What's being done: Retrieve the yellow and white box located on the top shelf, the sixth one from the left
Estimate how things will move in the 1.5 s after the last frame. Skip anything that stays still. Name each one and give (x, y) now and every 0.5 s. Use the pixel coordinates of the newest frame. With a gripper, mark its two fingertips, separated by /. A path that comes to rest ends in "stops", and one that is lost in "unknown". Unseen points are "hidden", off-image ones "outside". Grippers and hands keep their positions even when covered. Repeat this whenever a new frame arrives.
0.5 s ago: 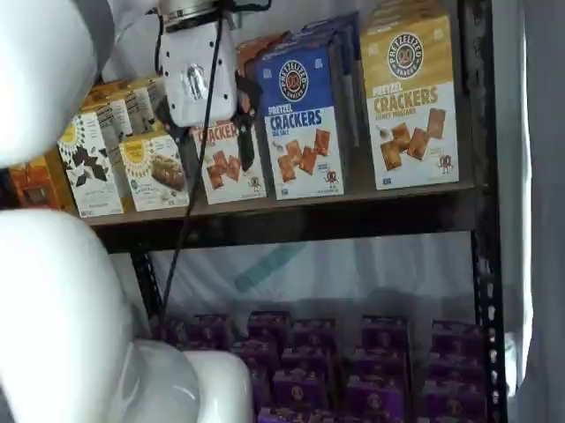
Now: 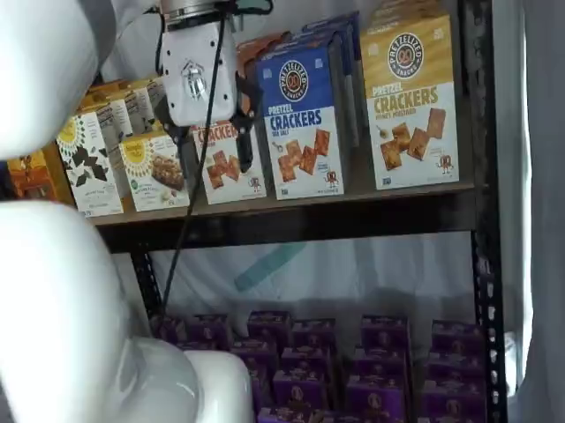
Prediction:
white gripper with black fingers: (186, 177)/(245, 171) (218, 155)/(276, 145) (245, 139)/(304, 130) (267, 127)/(327, 117)

